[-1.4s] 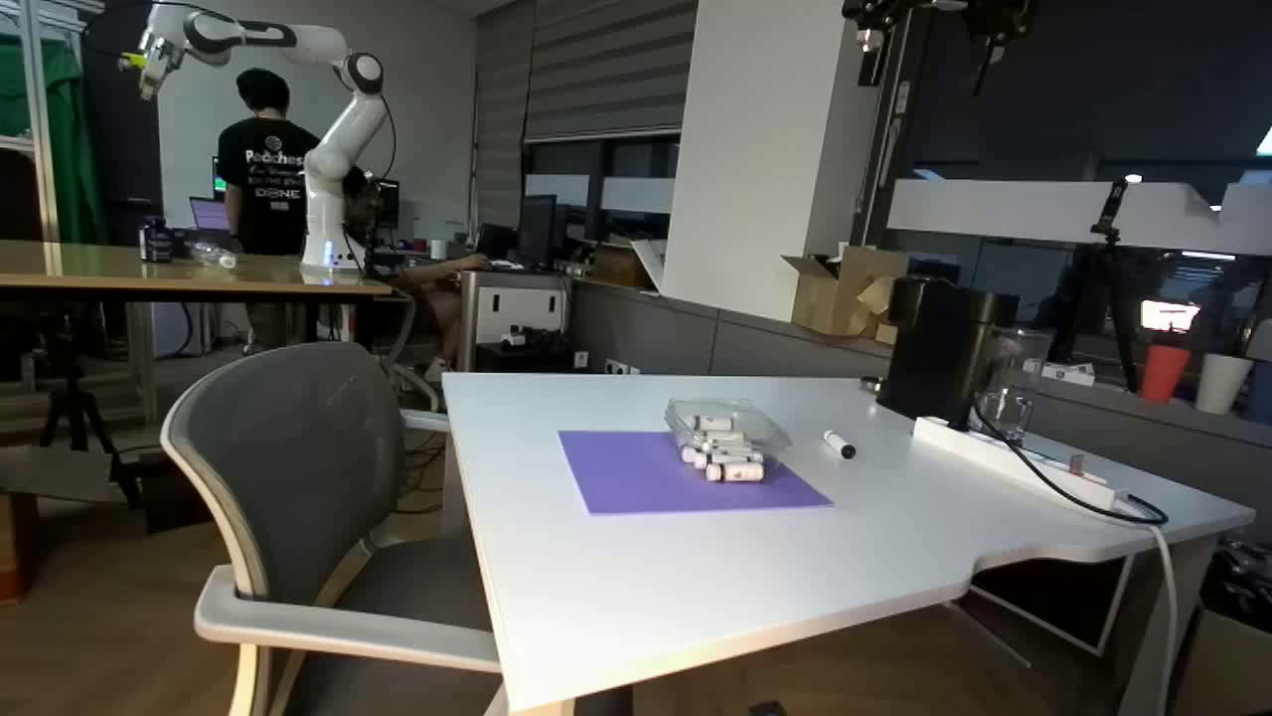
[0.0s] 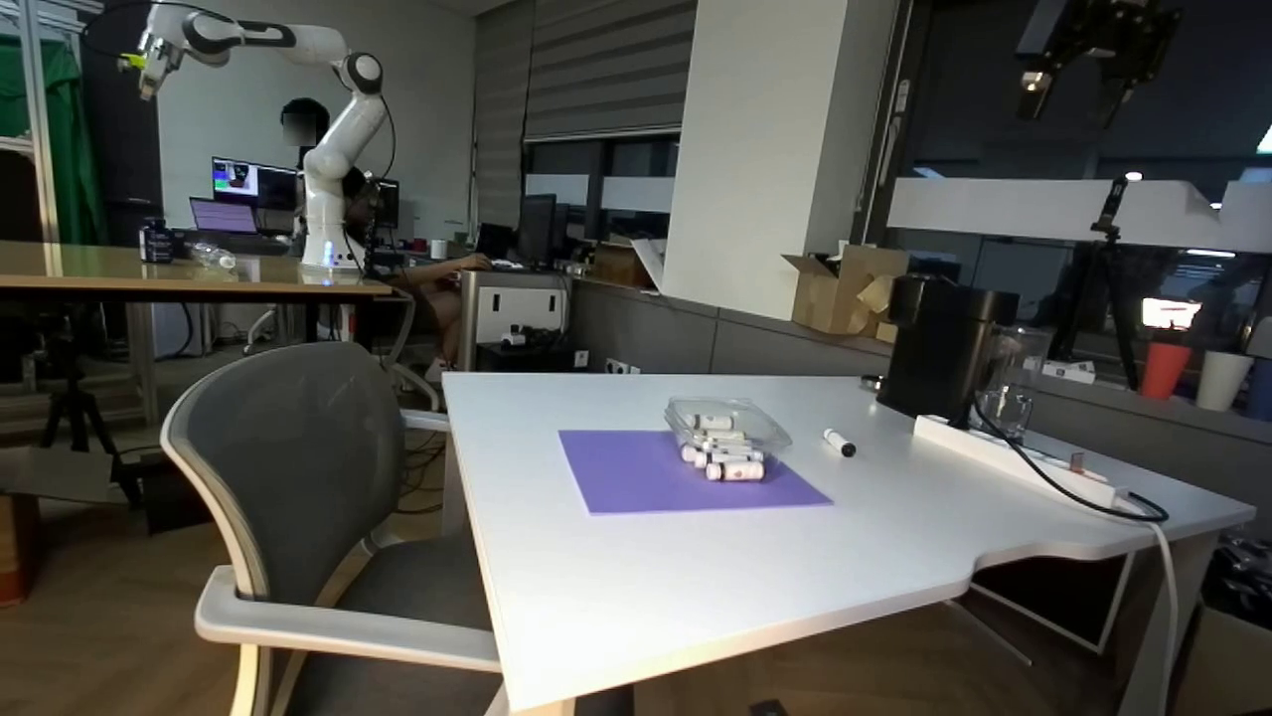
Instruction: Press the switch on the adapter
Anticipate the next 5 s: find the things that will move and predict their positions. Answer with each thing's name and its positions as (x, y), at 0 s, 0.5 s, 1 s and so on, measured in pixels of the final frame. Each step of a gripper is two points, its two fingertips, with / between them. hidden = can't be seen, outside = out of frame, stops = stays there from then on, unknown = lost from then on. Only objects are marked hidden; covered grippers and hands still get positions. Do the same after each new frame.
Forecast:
black robot gripper: (1028, 117)/(1103, 125) (1051, 123)/(1126, 133) (1076, 135)/(1144, 141) (1111, 208)/(1149, 214) (1123, 290)/(1148, 294) (1134, 331)/(1151, 335) (1139, 353)/(1151, 355) (1146, 400)/(1157, 402) (1157, 465)/(1167, 467) (1132, 469)/(1142, 471) (1108, 472)/(1118, 475)

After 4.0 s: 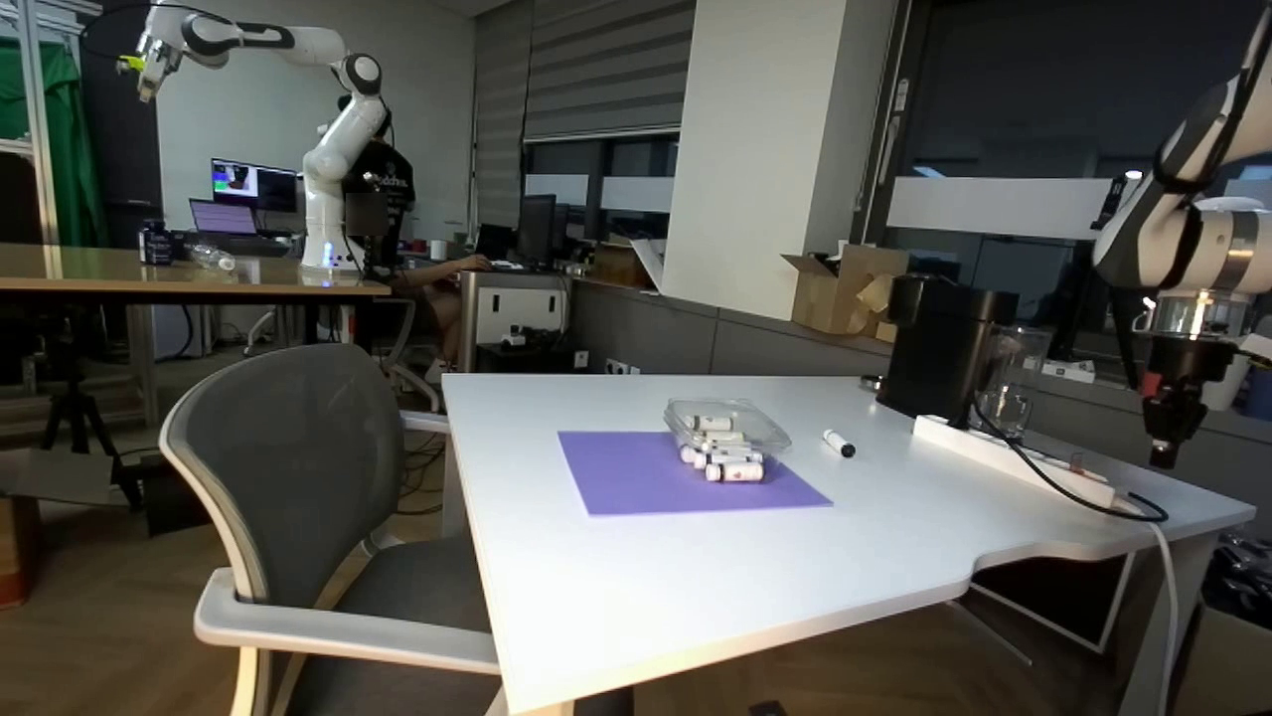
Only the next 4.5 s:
black robot gripper: (1157, 465)/(1167, 467) (1132, 469)/(1142, 471) (1108, 472)/(1118, 475) (1093, 476)/(1103, 479) (1092, 477)/(1102, 479) (1091, 477)/(1101, 479) (1091, 477)/(1101, 479) (1080, 468)/(1090, 470) (1092, 388)/(1102, 390) (1138, 321)/(1153, 323)

